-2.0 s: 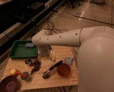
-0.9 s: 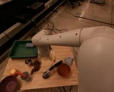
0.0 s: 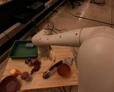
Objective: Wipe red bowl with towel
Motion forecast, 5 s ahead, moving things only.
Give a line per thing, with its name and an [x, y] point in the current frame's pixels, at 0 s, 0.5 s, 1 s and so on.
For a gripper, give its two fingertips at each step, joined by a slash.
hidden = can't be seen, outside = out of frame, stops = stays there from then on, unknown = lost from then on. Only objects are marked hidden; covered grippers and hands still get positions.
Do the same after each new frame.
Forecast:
robot's right gripper: [39, 61]/[50, 60] [43, 60]/[54, 59] [54, 58]/[65, 59] [55, 58]/[66, 59] [55, 57]/[66, 59] [59, 52]/[70, 54] [61, 53]/[71, 55] [61, 55]/[71, 57] [61, 55]/[71, 57] [63, 58]/[73, 59] [70, 59]/[80, 61]

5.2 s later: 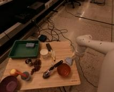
blue-grey towel: [69, 61] [69, 61] [69, 61] [69, 61] [70, 60] [67, 57] [66, 53] [64, 56] [63, 62] [65, 66] [65, 68]
robot's right gripper: [71, 58]/[81, 61] [69, 58]/[78, 60] [66, 59]/[75, 60] [65, 60]/[70, 61] [68, 60]/[68, 60] [66, 56]/[66, 56] [64, 52]/[65, 52] [62, 55]/[63, 56] [61, 61]/[62, 61] [63, 64]/[64, 64] [64, 69]/[65, 69]

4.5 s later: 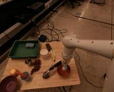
blue-grey towel: [65, 66] [65, 68] [65, 71] [66, 73] [66, 74] [66, 73] [65, 72] [65, 72] [63, 71] [60, 72] [63, 74]
robot's right gripper: [63, 64]/[64, 64] [64, 69]/[65, 69] [64, 69]/[65, 69] [64, 72]/[65, 72] [64, 74]/[65, 74] [64, 72]/[65, 72] [64, 71]/[64, 71] [63, 69]/[64, 69] [62, 69]/[62, 69] [58, 70]/[59, 70] [60, 72]/[61, 72]

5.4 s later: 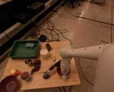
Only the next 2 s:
blue-grey towel: [65, 75] [66, 71] [66, 69] [66, 71] [65, 73]
robot's right gripper: [63, 73]/[64, 73] [65, 70]/[65, 69] [64, 67]/[65, 67] [60, 67]/[61, 67] [62, 71]/[63, 71]

